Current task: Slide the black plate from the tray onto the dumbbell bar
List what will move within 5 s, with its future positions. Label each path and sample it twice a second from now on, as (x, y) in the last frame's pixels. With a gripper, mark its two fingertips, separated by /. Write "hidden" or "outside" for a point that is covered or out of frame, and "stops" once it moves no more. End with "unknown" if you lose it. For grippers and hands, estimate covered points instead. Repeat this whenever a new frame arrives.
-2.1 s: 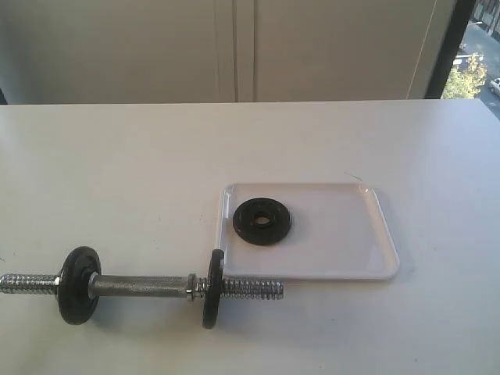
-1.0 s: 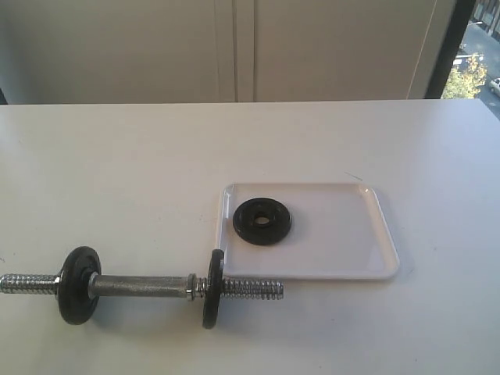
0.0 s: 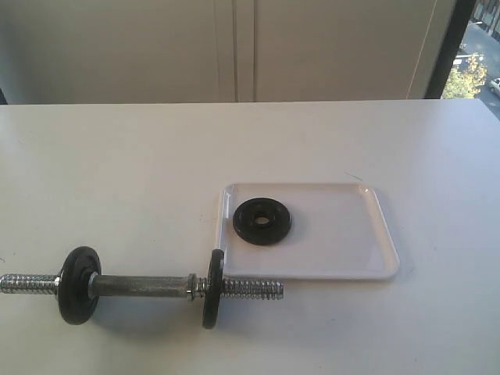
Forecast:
chrome dumbbell bar with plates: (141, 287) (141, 287) (141, 287) (141, 287) (141, 287) (141, 287) (141, 287) (130, 293) (130, 288) stops
robot's left gripper: outside (69, 158)/(71, 161) (171, 224)/(171, 228) (189, 204)/(186, 259) (200, 215)/(199, 267) (206, 219)/(206, 270) (207, 230)/(207, 258) (198, 232)/(198, 261) (195, 225)/(195, 255) stops

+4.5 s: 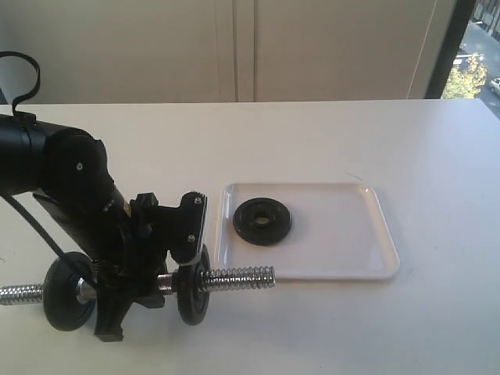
black weight plate: (262, 221) (262, 221) (262, 221) (262, 221) (262, 221) (262, 221) (262, 221) (262, 222) (261, 223) (273, 201) (287, 174)
chrome dumbbell bar with plates: (130, 286) (132, 284) (133, 282) (134, 280) (134, 280) (134, 280) (134, 280) (134, 280) (134, 280) (136, 277) (137, 274)
robot's left gripper: (195, 224)/(195, 254) (195, 222)/(196, 251) (196, 218)/(197, 247) (196, 218)/(197, 247) (196, 218)/(197, 247) (196, 217)/(197, 247) (196, 217)/(197, 247) (196, 217)/(197, 247) (196, 217)/(197, 247) (196, 217)/(197, 247) (199, 211)/(202, 239)
robot's right gripper: outside outside (331, 126)/(331, 126) (255, 188)/(278, 150) (244, 205)/(278, 164) (235, 231)/(271, 190) (240, 241)/(275, 200) (242, 244)/(278, 205) (252, 250)/(286, 214) (259, 228)/(295, 193) (268, 178)/(305, 171)

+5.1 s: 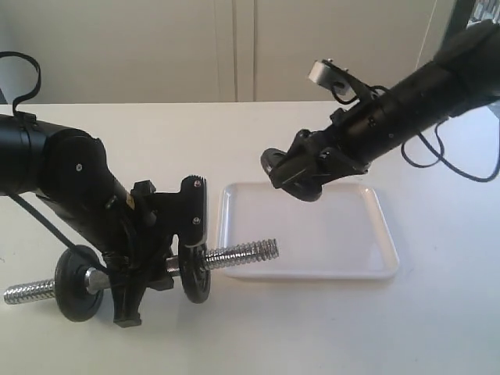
black weight plate: (291, 175) (302, 186) (301, 195) (291, 203) (283, 210) (278, 214) (277, 217) (252, 225) (227, 234) (212, 239) (210, 238)
chrome dumbbell bar with plates: (139, 272) (141, 267) (144, 264) (147, 262) (148, 261) (148, 261) (148, 262) (147, 261) (146, 260) (143, 259) (142, 259)
robot's left gripper: (200, 208)/(204, 236) (202, 200)/(208, 227) (205, 192)/(213, 218) (206, 189)/(214, 216) (206, 189)/(214, 216) (205, 190)/(213, 217) (205, 188)/(215, 214) (205, 186)/(215, 212) (205, 187)/(214, 213) stops
robot's right gripper: (272, 182)/(307, 179) (268, 192)/(293, 207) (291, 201)/(315, 226) (269, 207)/(294, 233) (268, 198)/(292, 223) (257, 207)/(284, 231) (257, 209)/(283, 233) (240, 213)/(269, 232) (205, 234)/(238, 249) (181, 244)/(219, 254) (176, 247)/(219, 256)

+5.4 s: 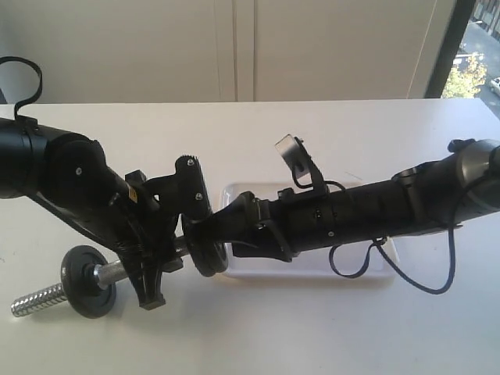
black weight plate: (209, 237) (203, 233) (187, 223) (198, 234) (198, 234) (199, 234) (199, 234) (199, 234) (197, 230) stops
chrome dumbbell bar with plates: (143, 260) (137, 257) (122, 251) (125, 258) (125, 258) (125, 258) (125, 259) (125, 259) (124, 253) stops
robot's left gripper: (204, 187)/(214, 212) (204, 186)/(214, 211) (179, 176)/(191, 199) (186, 191)/(198, 212) (186, 190)/(198, 212) (186, 190)/(198, 212) (186, 192)/(198, 213) (186, 191)/(198, 213) (184, 181)/(203, 215) stops
robot's right gripper: (192, 237)/(228, 251) (223, 224)/(255, 240) (237, 227)/(269, 241) (237, 227)/(269, 241) (237, 227)/(269, 241) (268, 216)/(269, 216) (287, 174)/(288, 175) (290, 144)/(290, 145) (296, 104)/(297, 104) stops

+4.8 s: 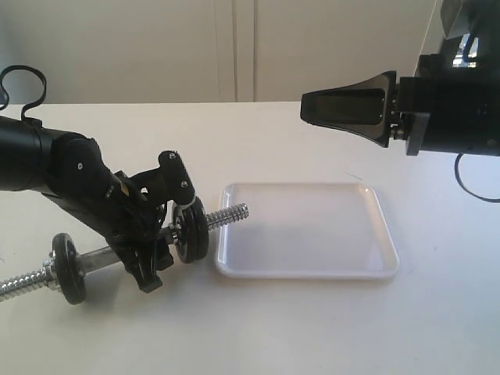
robot's left gripper: (184, 180)/(203, 215) (184, 180)/(203, 215) (184, 180)/(203, 214) (179, 160)/(200, 196) (157, 131)/(160, 134) outside stops
robot's right gripper: (296, 107)/(297, 107) (296, 107)/(297, 107) (299, 100)/(300, 100) (300, 100)/(300, 100) (308, 92)/(309, 92) (463, 43)/(465, 42) outside stops

